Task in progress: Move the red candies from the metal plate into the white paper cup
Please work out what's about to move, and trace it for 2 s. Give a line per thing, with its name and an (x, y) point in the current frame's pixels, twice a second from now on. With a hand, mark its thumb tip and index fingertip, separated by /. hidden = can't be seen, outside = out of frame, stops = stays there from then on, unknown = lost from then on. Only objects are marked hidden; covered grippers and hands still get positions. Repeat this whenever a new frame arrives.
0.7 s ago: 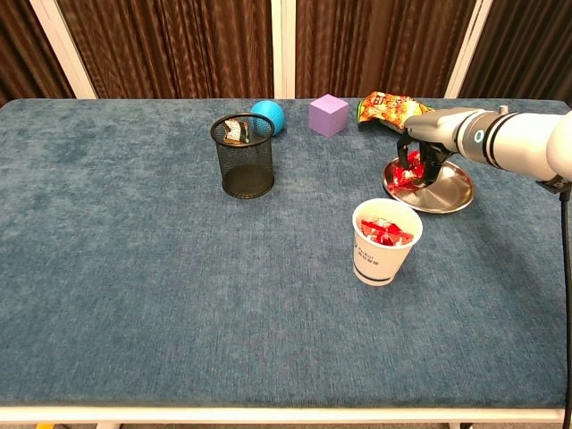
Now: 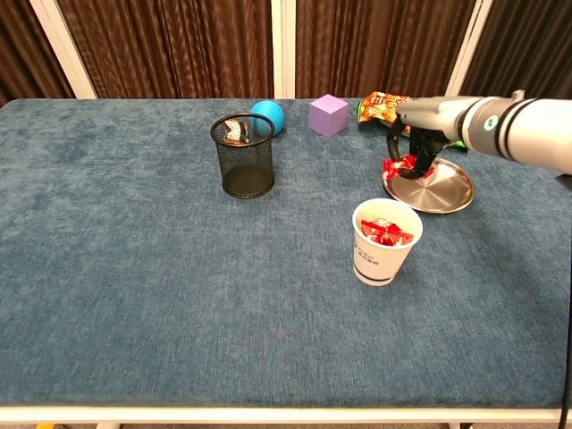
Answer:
red wrapped candy: (396, 167) (378, 172) (383, 205) (384, 219) (384, 219)
five-fingered robot hand: (400, 173)/(396, 161) (387, 179)/(373, 162) (394, 201)/(376, 187) (399, 198)/(372, 185) outside

